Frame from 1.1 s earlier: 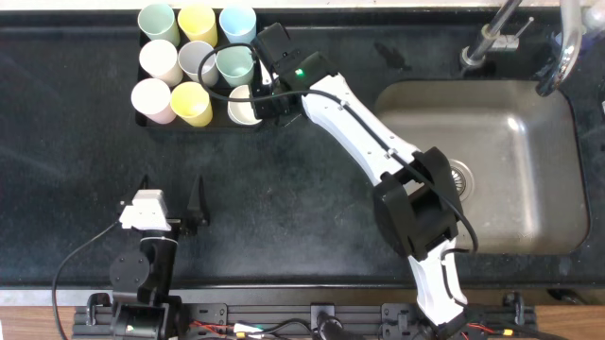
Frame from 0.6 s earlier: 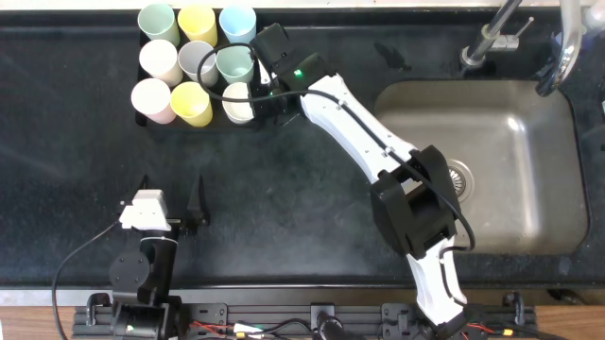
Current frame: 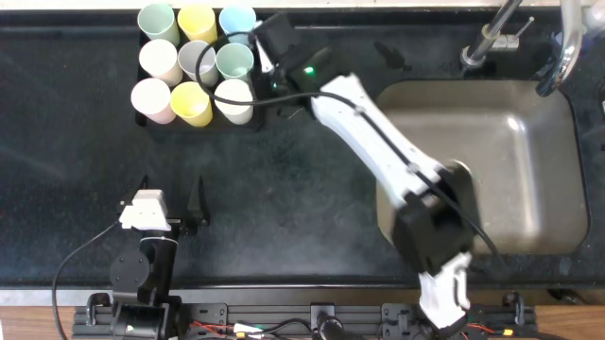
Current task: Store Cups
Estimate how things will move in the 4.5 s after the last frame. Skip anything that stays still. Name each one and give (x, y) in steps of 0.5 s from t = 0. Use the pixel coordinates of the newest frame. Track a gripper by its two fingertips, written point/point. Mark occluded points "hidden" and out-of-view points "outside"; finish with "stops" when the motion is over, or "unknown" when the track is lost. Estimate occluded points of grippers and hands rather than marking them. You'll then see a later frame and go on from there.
robot's right gripper: (254, 86)/(273, 80) (341, 54)/(390, 38) (408, 103)/(472, 93) (409, 157)/(468, 148) (408, 168)/(463, 162) (411, 169)/(462, 167) stops

